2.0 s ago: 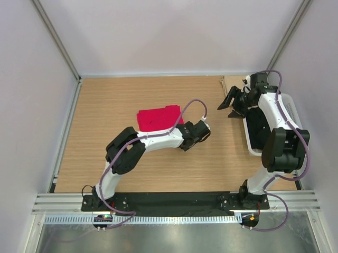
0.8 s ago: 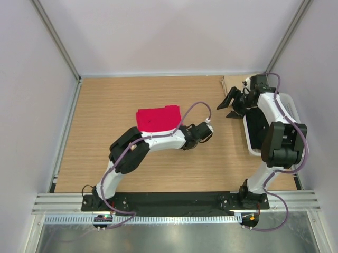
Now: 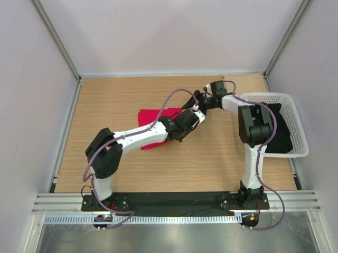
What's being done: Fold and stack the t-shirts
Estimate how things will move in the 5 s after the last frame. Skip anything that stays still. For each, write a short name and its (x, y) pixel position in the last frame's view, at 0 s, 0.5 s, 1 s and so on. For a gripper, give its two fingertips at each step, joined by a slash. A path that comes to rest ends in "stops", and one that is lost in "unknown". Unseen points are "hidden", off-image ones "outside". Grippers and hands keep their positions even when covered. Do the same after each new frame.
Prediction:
red folded t-shirt: (160, 128) (161, 128) (162, 128) (166, 128) (197, 108) (224, 88) (228, 84) (234, 80) (237, 79) (239, 80) (241, 81)
robot's left gripper: (178, 133)/(179, 133) (177, 130)/(177, 130) (176, 130)/(177, 130) (175, 130)/(181, 135) (160, 130)/(168, 133) (159, 136)/(168, 139) (164, 135)/(172, 137) (163, 136)/(172, 138) (164, 137)/(173, 139) stops
robot's right gripper: (182, 109)/(189, 118) (175, 116)/(182, 124) (172, 117)/(177, 123) (178, 116)/(178, 116) (202, 93)/(202, 93) (226, 70)/(226, 69) (235, 68)/(235, 68) (240, 67)/(240, 67) (250, 67)/(250, 67) (251, 70)/(252, 70) (254, 74)/(265, 75)

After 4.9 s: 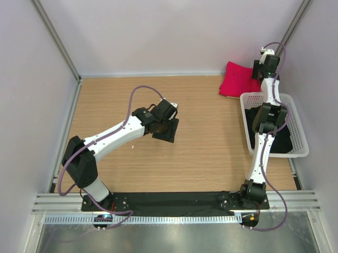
robot's left gripper: (164, 139)/(173, 141) (162, 137)/(171, 139) (156, 134)/(166, 135) (154, 133)/(164, 133) (156, 130)/(166, 130) (156, 128)/(166, 128) (141, 135)/(153, 134) (138, 145)/(149, 143) (142, 144)/(153, 143) (142, 145)/(153, 145) (141, 146)/(153, 147)
robot's right gripper: (254, 74)/(262, 75) (251, 73)/(264, 75) (238, 74)/(245, 78) (233, 87)/(235, 88) (241, 89)/(244, 90) (237, 70)/(242, 74) (182, 113)/(190, 115) (189, 136)/(198, 139) (232, 80)/(242, 86) (255, 79)/(267, 85) (255, 83)/(267, 88)

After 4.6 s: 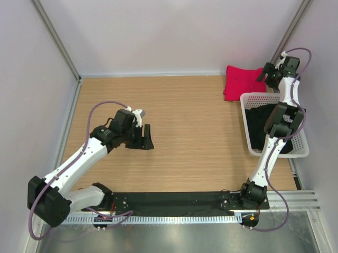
red folded t-shirt: (245, 83) (245, 83) (245, 83) (245, 83) (247, 82) (251, 79) stops
robot's left gripper: (141, 146)/(153, 146) (141, 147)/(153, 147) (141, 147)/(153, 148) (141, 147)/(153, 148) (141, 147)/(153, 148) (141, 147)/(153, 148) (141, 149)/(153, 149) (140, 140)/(153, 141) (135, 138)/(148, 138) (138, 143)/(150, 140) (140, 155)/(148, 150)
robot's right gripper: (256, 81)/(268, 86) (254, 85)/(266, 89) (255, 88)/(261, 90) (257, 86)/(258, 86) (259, 74)/(260, 74) (264, 72)/(265, 72) (259, 83)/(262, 85) (259, 71)/(273, 76) (213, 82)/(228, 84) (199, 141)/(213, 144) (204, 156)/(214, 164)

